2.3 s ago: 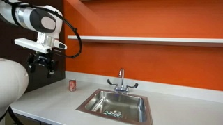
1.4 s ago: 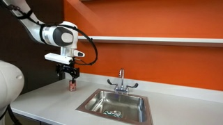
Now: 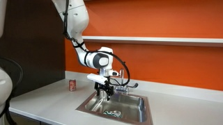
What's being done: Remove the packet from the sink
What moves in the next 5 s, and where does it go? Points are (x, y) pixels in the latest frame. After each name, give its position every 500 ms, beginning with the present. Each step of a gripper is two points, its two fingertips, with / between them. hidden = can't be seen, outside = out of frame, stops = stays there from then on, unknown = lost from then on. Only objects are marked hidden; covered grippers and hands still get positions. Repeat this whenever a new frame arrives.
green and silver packet: (113, 114) (113, 114) (113, 114) (113, 114) (113, 114) (113, 114) (113, 114) (114, 115) (114, 114) (113, 110) (109, 102)
gripper: (108, 100)/(98, 96) (111, 108)/(101, 104) (112, 114)/(102, 109) (113, 116)/(103, 111) (113, 118)/(103, 113) (114, 119)/(104, 114) (112, 119)/(106, 116) (112, 116)/(110, 115) (112, 115)/(111, 114) (112, 109)/(111, 109) (111, 100)/(110, 99)

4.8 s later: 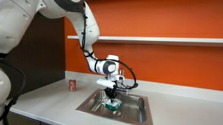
green and silver packet: (112, 105) (105, 98) (99, 92) (84, 94) (69, 96) (55, 97) (55, 98) stops
gripper: (112, 103)/(111, 103) (109, 95)/(108, 95) (99, 90)/(98, 90) (79, 87)/(78, 87) (60, 88)/(59, 88) (55, 95)/(54, 94) (56, 97)/(54, 96) (60, 94)/(51, 93) (62, 88)/(49, 87) (65, 85)/(52, 83) (71, 83)/(59, 80)

